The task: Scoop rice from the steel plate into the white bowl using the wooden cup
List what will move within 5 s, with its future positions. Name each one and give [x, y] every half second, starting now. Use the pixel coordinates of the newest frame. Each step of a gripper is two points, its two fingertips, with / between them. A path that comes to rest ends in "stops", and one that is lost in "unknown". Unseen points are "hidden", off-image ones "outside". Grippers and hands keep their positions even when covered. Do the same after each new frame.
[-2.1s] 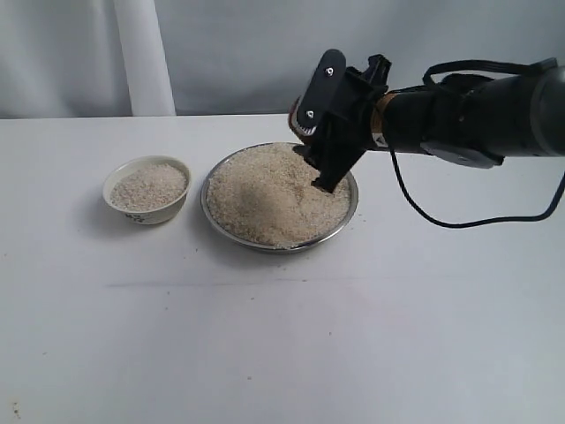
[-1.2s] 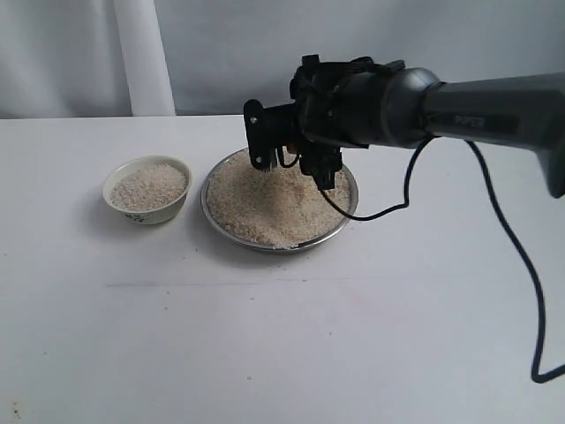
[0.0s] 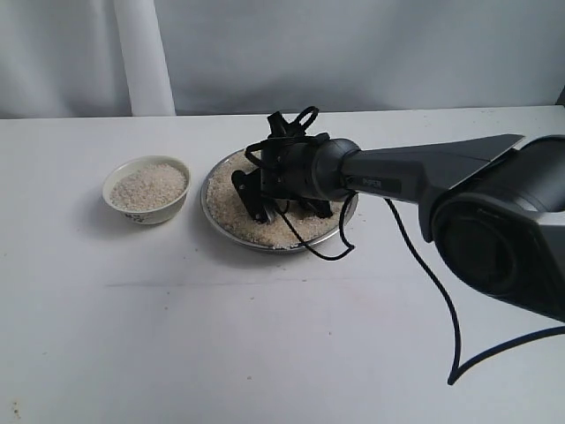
wooden cup: hidden hidden hidden hidden [294, 182] [285, 177] [231, 114] [171, 117] [172, 122] [173, 128] [166, 122]
robot's right gripper: [316, 184]/[294, 145] [306, 197]/[289, 154] [289, 207]/[277, 163] [280, 211]/[274, 165] [280, 212]/[294, 171] [269, 205]/[291, 168] [189, 126]/[219, 85] [156, 139]/[174, 91] [170, 140]/[172, 88] [180, 155]/[161, 106] [176, 145]/[146, 99]

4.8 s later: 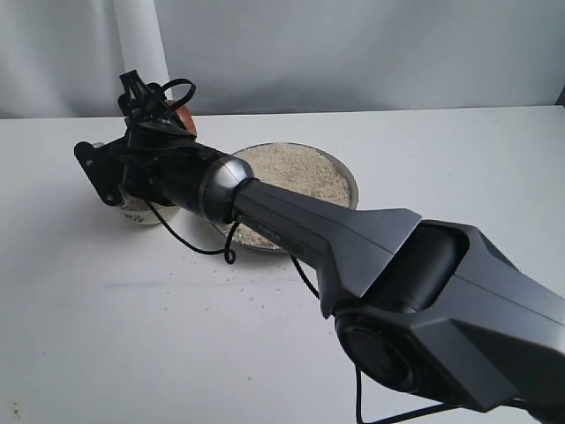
wooden cup: [169, 125] [161, 114] [153, 105] [147, 101] hidden hidden [226, 163] [239, 177] [266, 176] [294, 169] [305, 177]
robot's right gripper: [174, 147]/[149, 99] [172, 134]/[136, 91] [161, 120]/[118, 81] [154, 116]/[108, 79] [157, 113]/[112, 75] [209, 119]/[205, 60] [243, 192]/[238, 142] [229, 219]/[224, 171] [284, 209]/[273, 163] [301, 179]/[289, 133] [324, 206]/[307, 163]

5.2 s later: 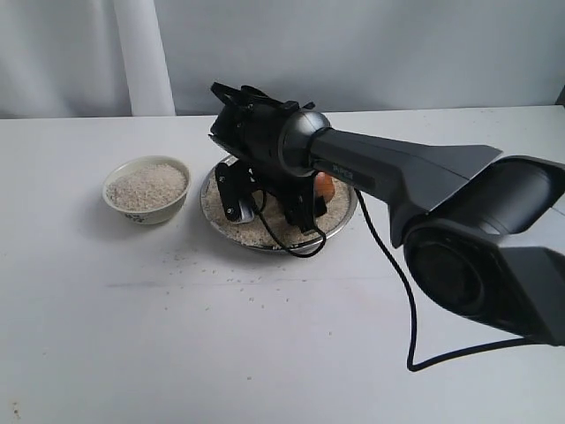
wooden cup: [305, 184] [284, 183] [276, 184] [276, 185] [278, 188] [282, 181] [243, 119] [199, 104] [185, 127] [179, 132] [178, 124]
robot's right gripper: [317, 214]/[301, 171] [291, 219]/[278, 176] [272, 220]/[274, 176] [258, 214]/[276, 179] [258, 214]/[279, 183] [260, 220]/[282, 187] [225, 131]/[257, 100] [141, 124]/[171, 81] [176, 152]/[189, 104] [179, 156]/[173, 105] [185, 149]/[165, 101]

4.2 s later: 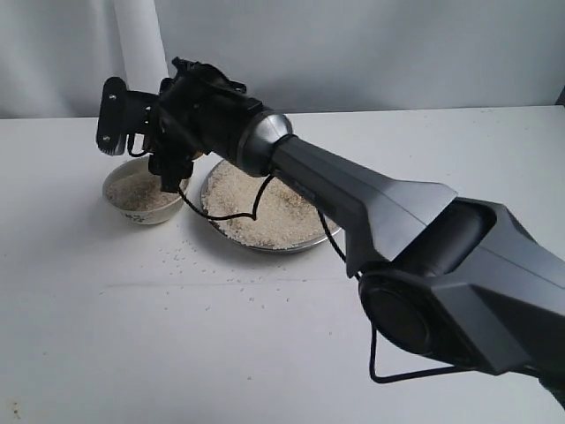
wooden cup: [179, 137] [178, 129] [177, 121] [177, 113] [177, 111] [178, 108] [183, 105] [166, 104] [159, 108] [176, 101] [212, 27]
robot's right gripper: [169, 157]/[175, 106] [186, 153]/[176, 103] [182, 143]/[159, 96] [174, 135]/[145, 90] [157, 138]/[123, 95] [192, 141]/[158, 98] [195, 130]/[155, 91] [186, 120]/[143, 84] [167, 128]/[122, 91] [189, 131]/[148, 89] [168, 57]/outside

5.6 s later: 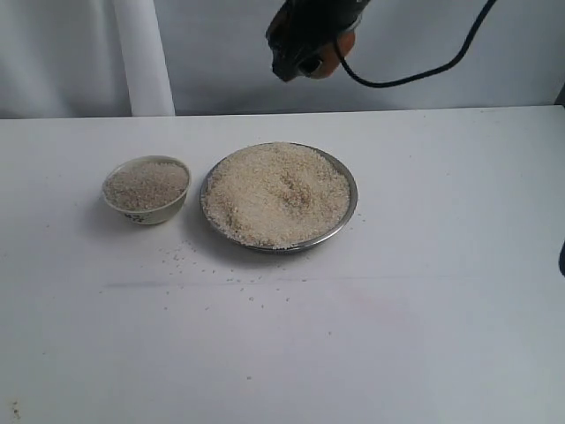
wooden cup: [324, 47] [379, 78] [434, 109] [449, 141] [436, 174] [423, 206] [421, 213] stops
robot's right gripper: [283, 78]/[314, 34] [364, 175]/[404, 142] [407, 137]/[463, 114] [405, 157]/[456, 137] [372, 200]/[413, 177] [382, 214]/[423, 193] [382, 213]/[424, 193] [382, 208]/[431, 186] [402, 175]/[461, 148] [425, 121]/[460, 100] [484, 60]/[484, 60]

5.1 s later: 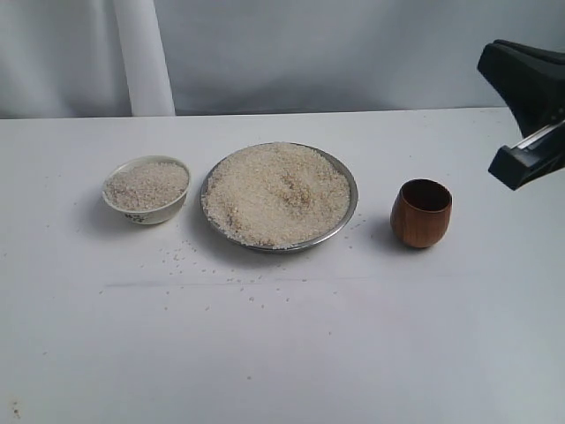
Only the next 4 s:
robot's right gripper: [493, 49]/[493, 49] [497, 45]/[497, 45] [499, 44]/[499, 44] outside outside outside outside outside outside

